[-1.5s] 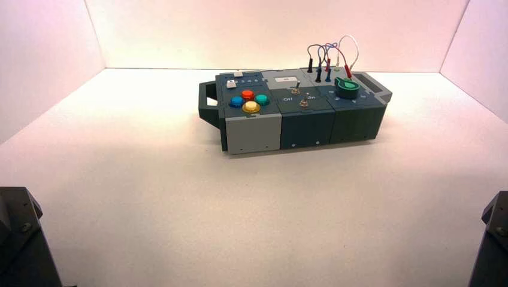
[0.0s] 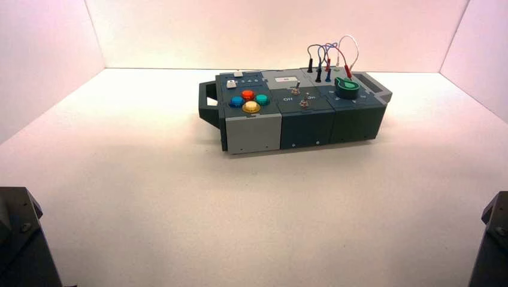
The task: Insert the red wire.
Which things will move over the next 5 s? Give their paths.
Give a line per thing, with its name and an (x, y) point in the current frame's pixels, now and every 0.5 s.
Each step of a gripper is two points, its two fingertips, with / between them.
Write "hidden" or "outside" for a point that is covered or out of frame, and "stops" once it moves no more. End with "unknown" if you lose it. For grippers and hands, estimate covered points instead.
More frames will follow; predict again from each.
red wire with plugs: (340, 61) (340, 61) (340, 61) (340, 61) (340, 61) (340, 61) (341, 63) (338, 61) (333, 56) stops
robot's right gripper: outside (373, 22)/(403, 19) (358, 50)/(383, 43) (340, 54)/(363, 47) (335, 68)/(357, 61) (331, 70)/(352, 61) (335, 67)/(343, 64) (339, 62)/(339, 62) (331, 49)/(331, 49) (325, 44)/(325, 44) (324, 49)/(324, 49)

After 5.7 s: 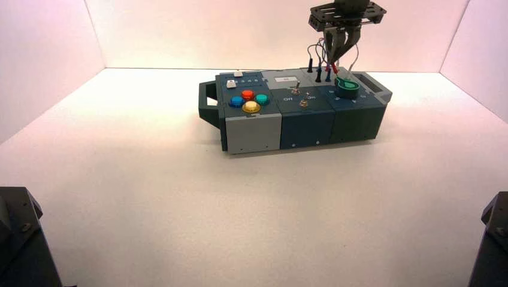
robot's right gripper: (326, 58)/(326, 58) (326, 57)/(327, 57) (326, 54)/(326, 54) (325, 53)/(326, 53) (325, 56)/(325, 56) (325, 58)/(325, 58) (328, 61)/(328, 61) (334, 63)/(334, 63) (331, 67)/(331, 67) (325, 69)/(341, 65) (325, 48)/(346, 43)

